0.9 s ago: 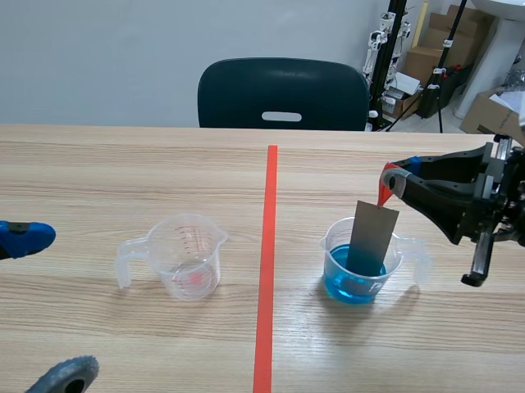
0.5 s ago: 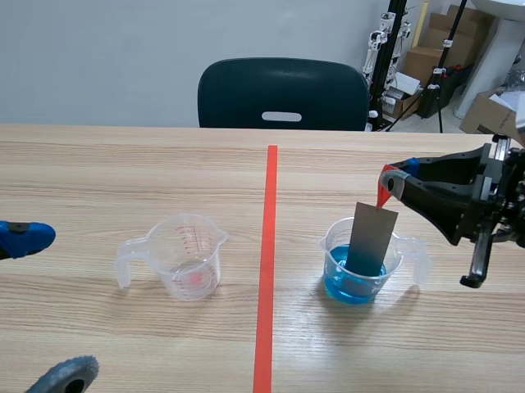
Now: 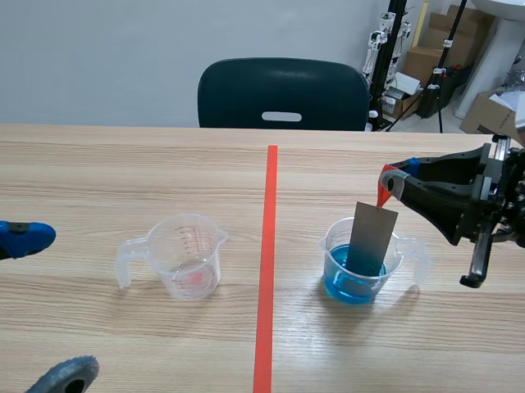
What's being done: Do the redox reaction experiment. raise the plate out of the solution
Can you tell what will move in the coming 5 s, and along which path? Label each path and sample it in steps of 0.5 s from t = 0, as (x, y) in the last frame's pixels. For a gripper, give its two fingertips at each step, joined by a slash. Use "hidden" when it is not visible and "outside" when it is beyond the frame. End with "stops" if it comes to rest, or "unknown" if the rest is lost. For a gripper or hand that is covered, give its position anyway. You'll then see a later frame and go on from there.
metal plate with red tape tab: (370, 241) (373, 237) (372, 224) (371, 212) (383, 203) (389, 186) (392, 164) (395, 142) (398, 128) (400, 120) (402, 109)
robot's left gripper: (30, 235)/(67, 343) (30, 235)/(67, 343) (72, 213)/(77, 224) (168, 167)/(168, 167) (194, 177)/(194, 177) (244, 158)/(244, 158) (273, 149)/(273, 149) (299, 150)/(299, 150) (319, 157)/(319, 157) (329, 150)/(329, 150) (340, 163)/(340, 163)
robot's right gripper: (392, 176)/(393, 175) (393, 171)/(394, 170) (392, 153)/(392, 152) (398, 133)/(398, 131) (408, 115)/(408, 114) (416, 90)/(417, 89) (419, 61)/(419, 60) (428, 27)/(429, 25) outside outside outside

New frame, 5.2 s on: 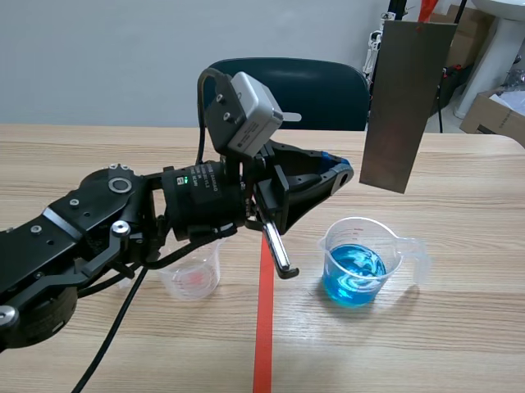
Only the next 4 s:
metal plate with red tape tab: (404, 103) (404, 100) (405, 96) (405, 93) (405, 93) (405, 93) (405, 93) (405, 93) (407, 89)

